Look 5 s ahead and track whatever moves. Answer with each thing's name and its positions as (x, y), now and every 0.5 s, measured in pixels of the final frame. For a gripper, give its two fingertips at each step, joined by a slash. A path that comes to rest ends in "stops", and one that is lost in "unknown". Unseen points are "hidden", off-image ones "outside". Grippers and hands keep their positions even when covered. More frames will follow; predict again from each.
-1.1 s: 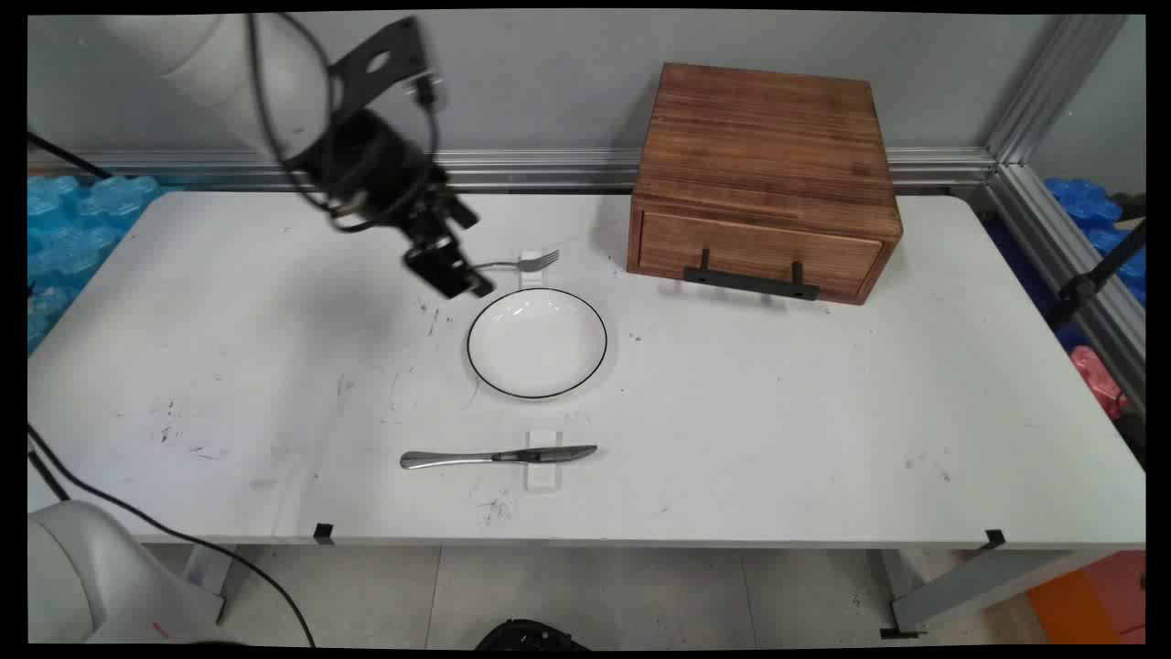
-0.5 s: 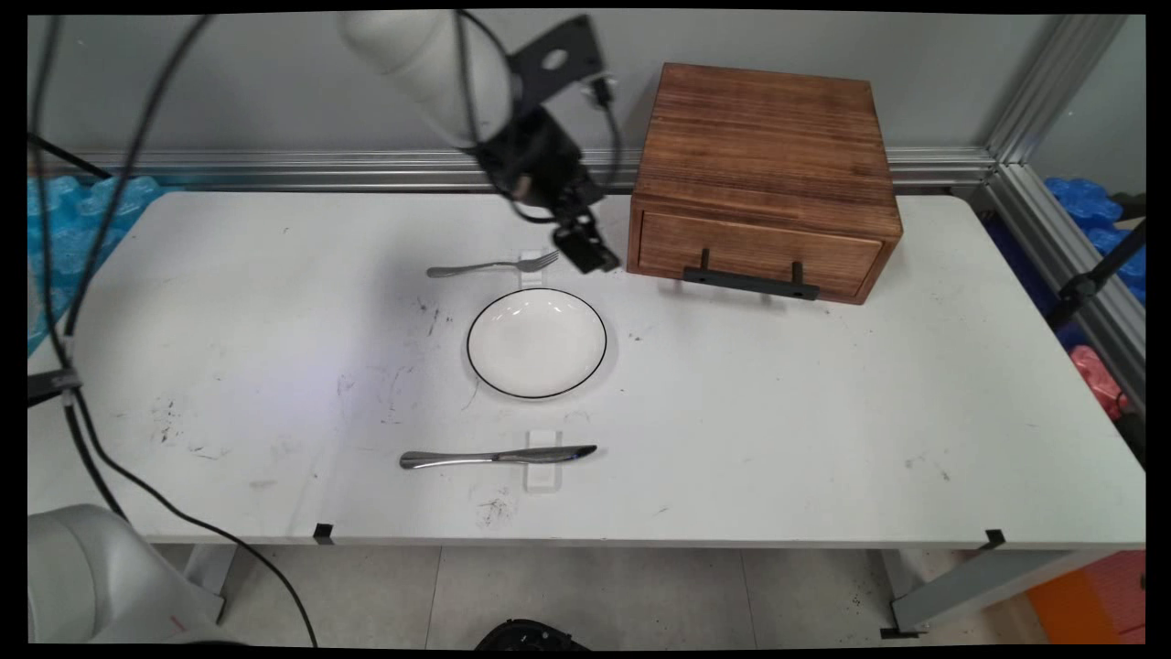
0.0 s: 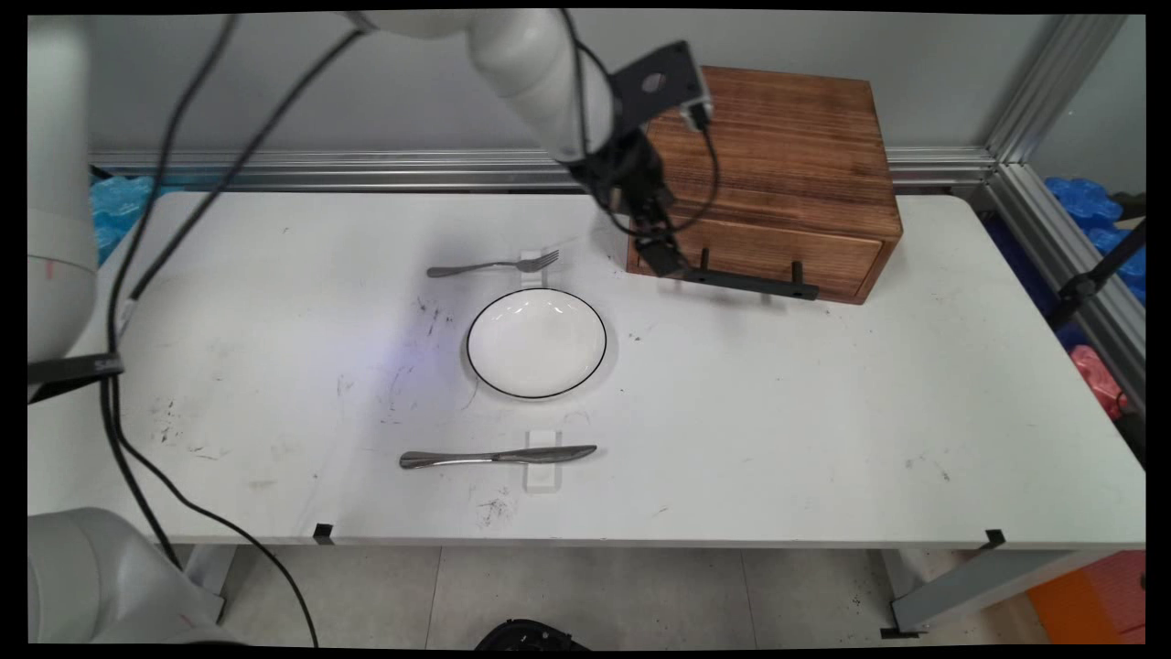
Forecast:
wooden drawer with black handle: (756, 258) (756, 258) (756, 258) (756, 258) (756, 258) (756, 258) (756, 258) (757, 263) (757, 271) (757, 286) (756, 301)
black robot gripper: (679, 273)/(668, 203) (722, 292)/(716, 222) (730, 306)/(725, 236) (735, 319)/(731, 250) (741, 333)/(737, 264) (739, 340)/(739, 272) (736, 350)/(738, 282) (737, 365)/(738, 296) (736, 386)/(738, 313) (730, 419)/(733, 342) (724, 453)/(729, 371)

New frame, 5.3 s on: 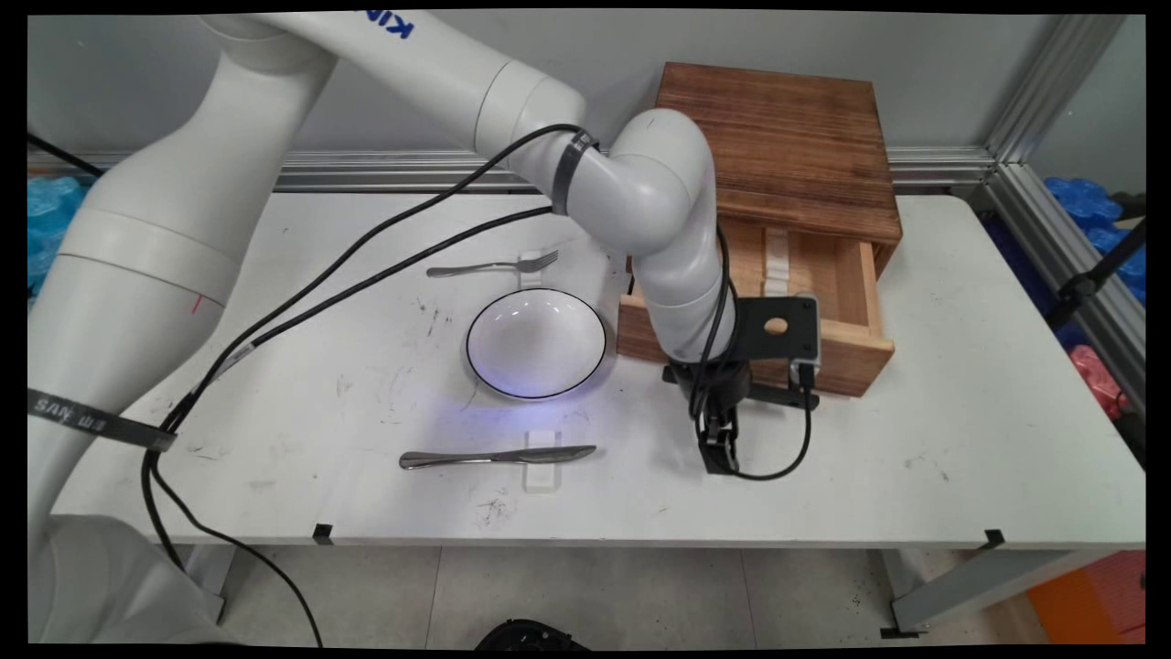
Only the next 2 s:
wooden drawer with black handle: (756, 309) (756, 319) (756, 328) (756, 339) (756, 352)
black robot gripper: (721, 470)/(726, 386) (717, 490)/(723, 405) (713, 510)/(720, 423) (710, 537)/(717, 446) (706, 568)/(715, 473)

